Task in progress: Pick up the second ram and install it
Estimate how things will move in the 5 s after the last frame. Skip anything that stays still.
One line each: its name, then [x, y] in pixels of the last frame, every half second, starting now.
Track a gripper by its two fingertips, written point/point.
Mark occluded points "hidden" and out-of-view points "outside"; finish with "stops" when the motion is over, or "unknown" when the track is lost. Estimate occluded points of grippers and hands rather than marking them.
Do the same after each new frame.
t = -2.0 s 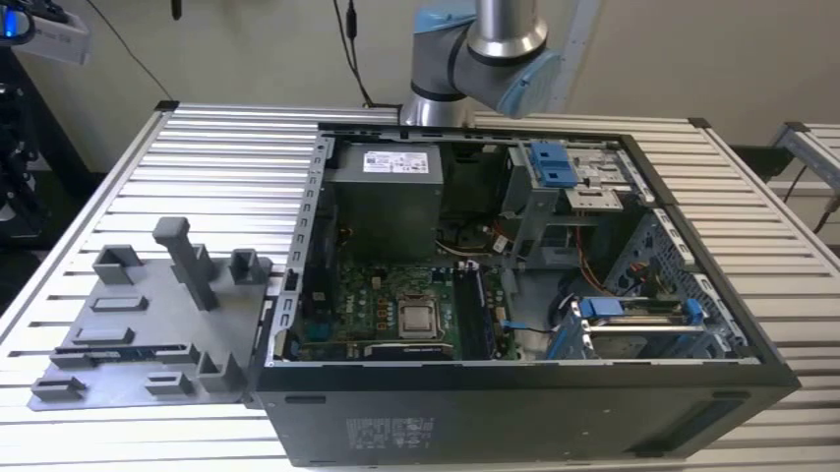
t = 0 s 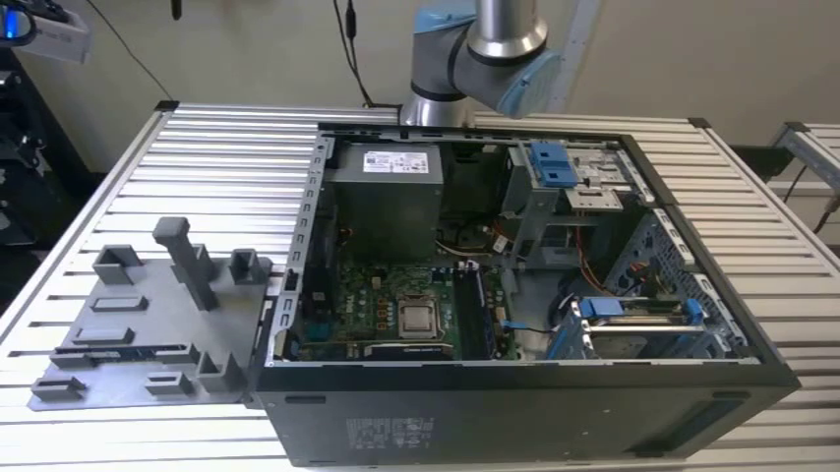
gripper: [24, 229]/[9, 269] [29, 225]/[15, 265] [33, 230]/[19, 269] [38, 233]/[24, 273] [39, 235]/[26, 275] [44, 240]/[31, 279] [48, 244]/[35, 283] [52, 248]/[40, 286] [57, 252]/[45, 290] [62, 257]/[50, 295] [67, 261]/[56, 299]

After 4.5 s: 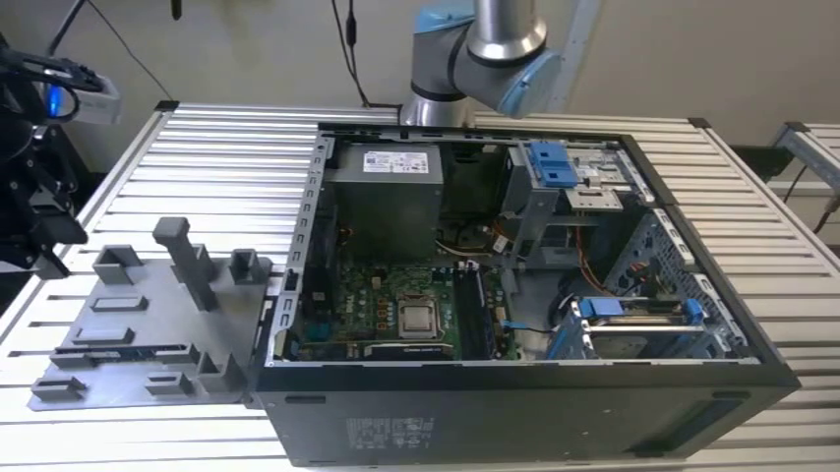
gripper: [62, 257]/[50, 295] [67, 261]/[56, 299] [72, 266]/[62, 304] [78, 272]/[68, 309] [83, 276]/[73, 313] [88, 281]/[79, 317] [94, 286]/[86, 322] [99, 290]/[90, 326] [103, 295]/[95, 330] [107, 300]/[100, 334] [112, 304]/[104, 339]

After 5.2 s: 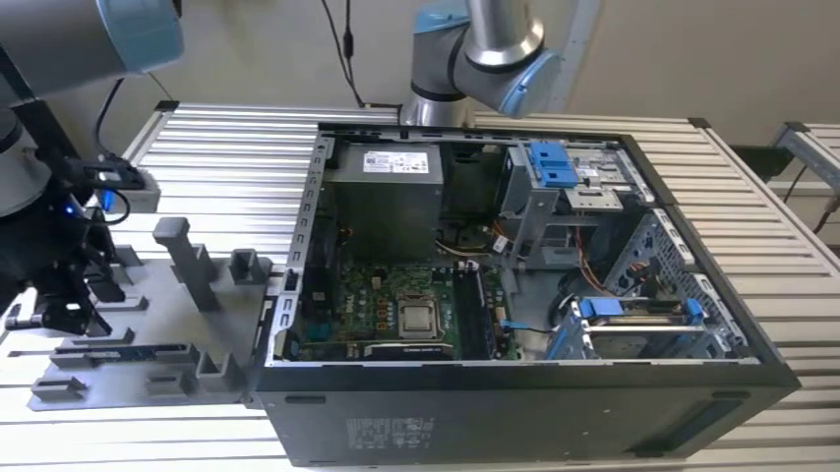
gripper: [113, 307]/[106, 342] [116, 315]/[109, 350] [120, 322]/[113, 356] [123, 325]/[117, 360] [126, 330]/[120, 364] [129, 335]/[123, 369] [131, 338]/[125, 372] [132, 339]/[126, 372] [132, 339]/[126, 372] [131, 348]/[129, 363] [131, 350]/[129, 360]

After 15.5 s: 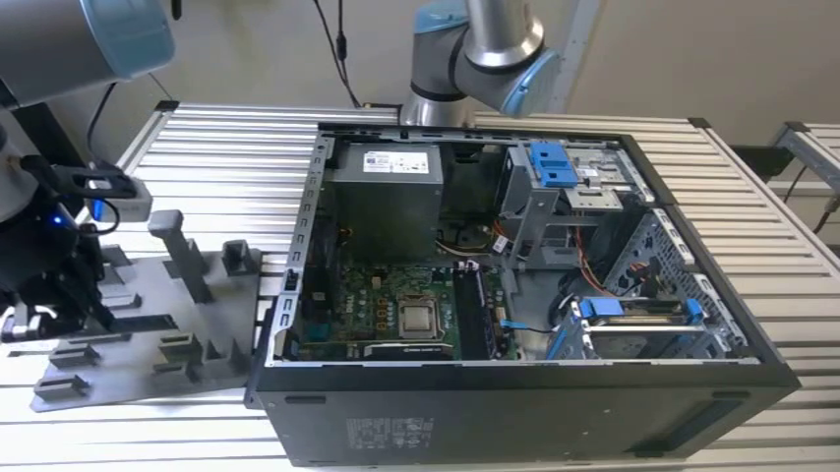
RAM stick: [102, 326] [99, 322] [95, 317] [91, 312] [89, 309] [86, 306] [80, 300] [73, 291] [64, 281] [51, 265] [38, 252]
gripper: [106, 336]/[105, 339] [103, 333]/[102, 337] [96, 328]/[95, 332] [90, 323]/[89, 327] [88, 320]/[87, 323] [87, 317]/[86, 321] [81, 312]/[80, 315] [73, 306]/[71, 309] [61, 297]/[59, 300] [46, 285]/[44, 289] [27, 270]/[26, 275]

